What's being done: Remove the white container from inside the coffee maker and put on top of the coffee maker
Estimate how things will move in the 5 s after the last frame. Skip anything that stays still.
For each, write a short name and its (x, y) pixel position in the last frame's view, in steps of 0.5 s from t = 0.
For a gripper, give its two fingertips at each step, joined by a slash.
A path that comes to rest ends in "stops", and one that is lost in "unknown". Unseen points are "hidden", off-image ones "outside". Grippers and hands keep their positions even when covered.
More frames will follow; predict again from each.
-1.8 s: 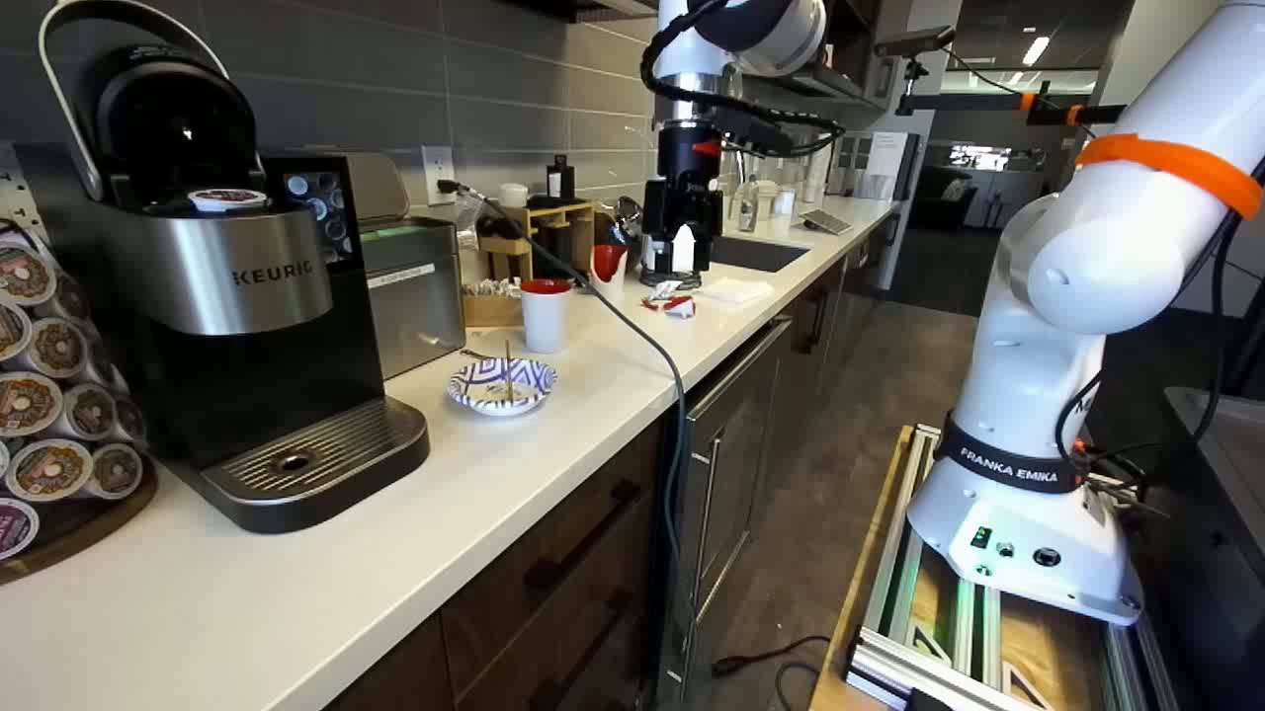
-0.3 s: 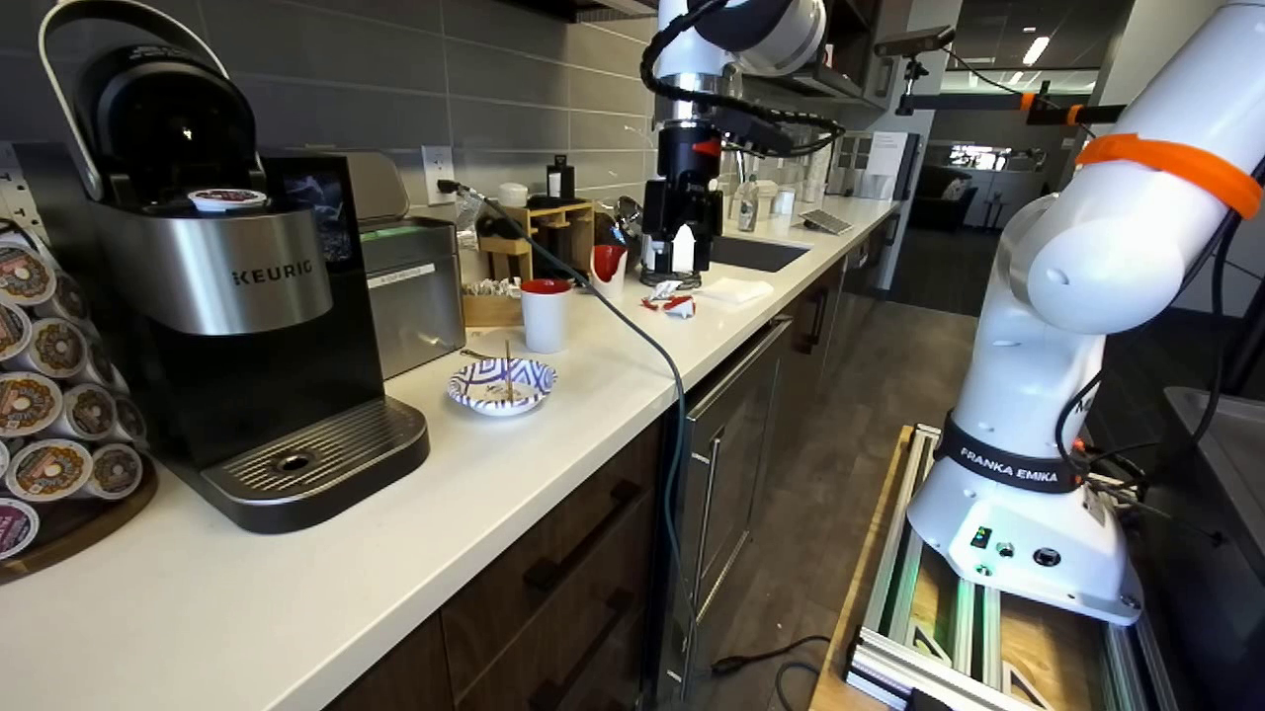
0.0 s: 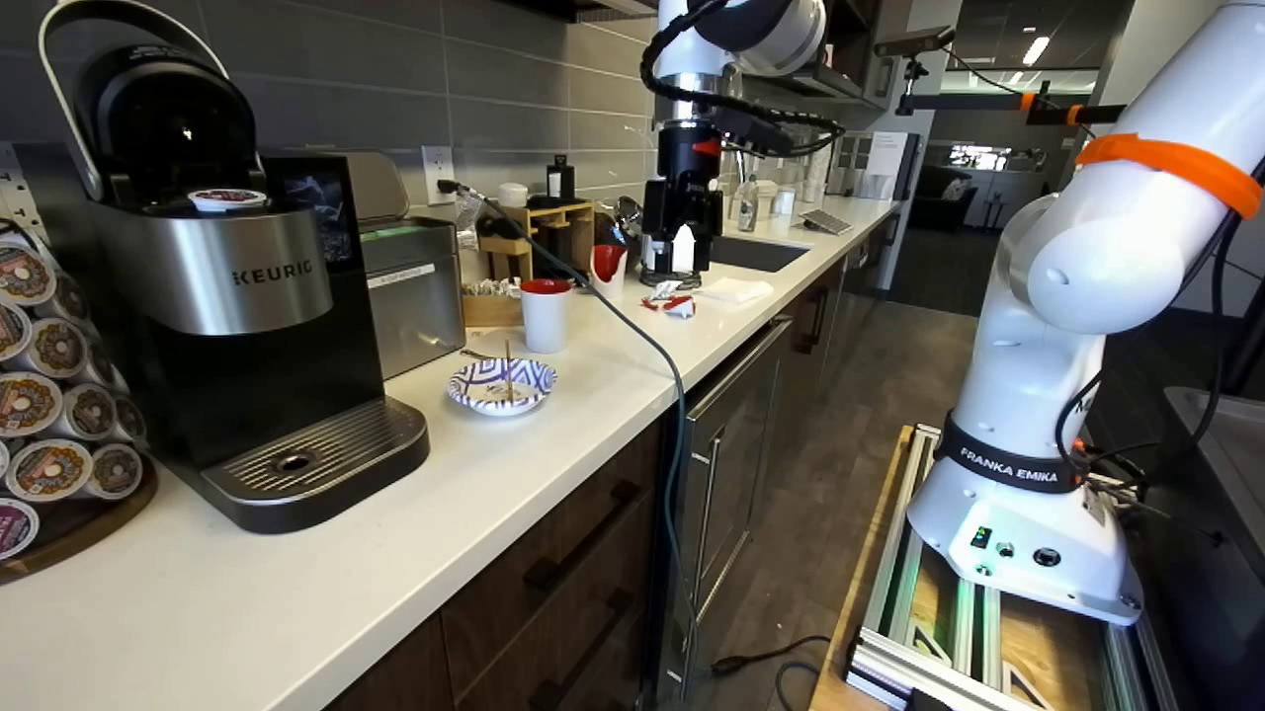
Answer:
gripper: (699, 271)/(665, 275) (699, 271)/(665, 275) (699, 271)/(665, 275) (645, 216)/(586, 204) (525, 120)/(446, 110) (470, 115)/(385, 118) (388, 113)/(284, 105) (315, 113)/(198, 116) (284, 165)/(154, 178) (292, 172)/(165, 184) (299, 194)/(175, 194)

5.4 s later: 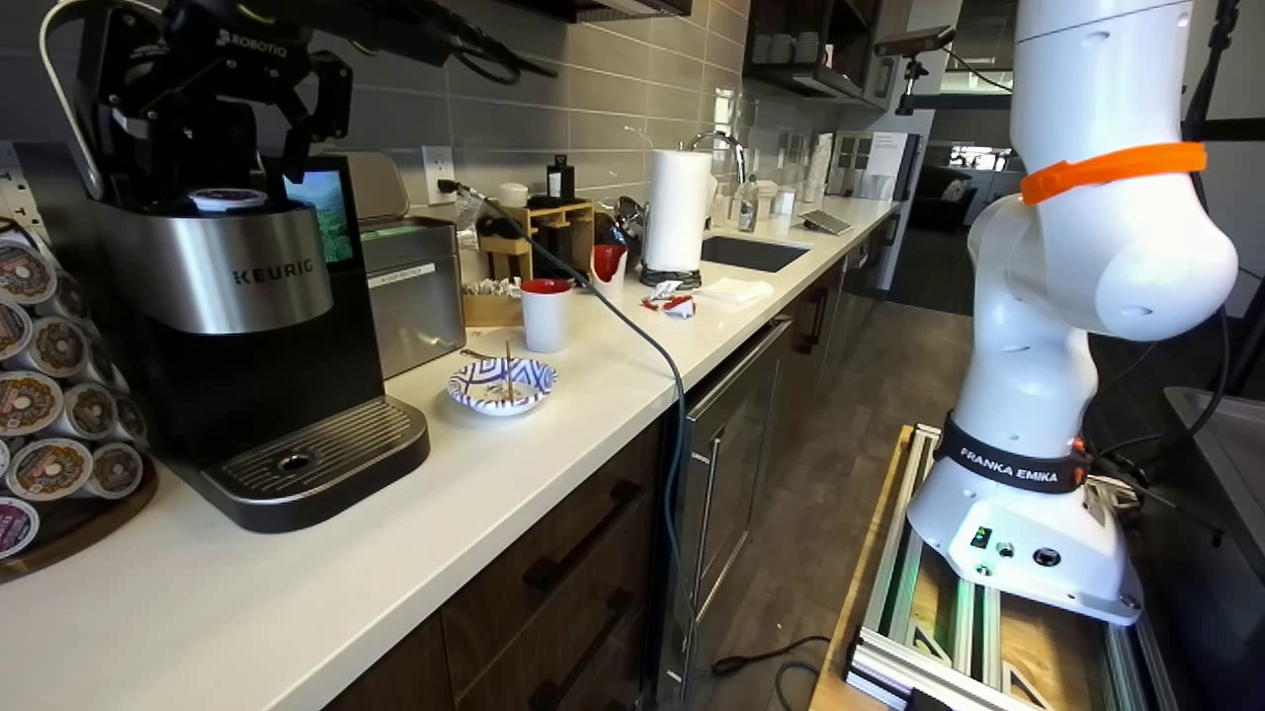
white coffee pod: (231, 223) (231, 223) (231, 223) (232, 221) (247, 208) (300, 179) (352, 150) (389, 126) (363, 93) (312, 74) (285, 86)
gripper: (285, 172)/(155, 162) (276, 172)/(145, 168) (277, 176)/(150, 174) (265, 199)/(179, 201) (253, 190)/(185, 190) (246, 151)/(175, 146) (325, 111)/(263, 104) (416, 112)/(367, 105) (386, 74)/(333, 61) (323, 37)/(270, 27) (290, 67)/(242, 65)

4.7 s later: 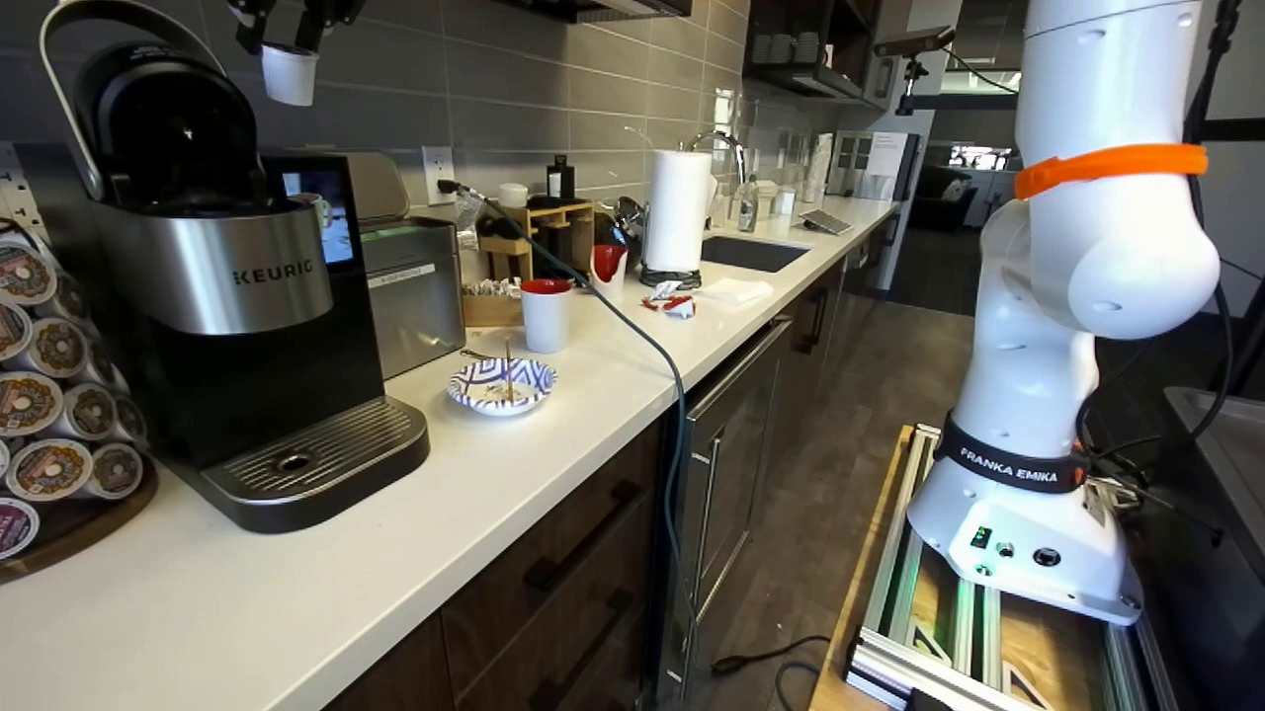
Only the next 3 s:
white coffee pod: (289, 75) (282, 96) (279, 114) (280, 128) stops
gripper: (300, 47)/(250, 43) (290, 79)/(244, 79) (289, 83)/(242, 82) (301, 90)/(241, 90) (315, 81)/(228, 73) (349, 62)/(253, 40) (402, 54)/(304, 19)

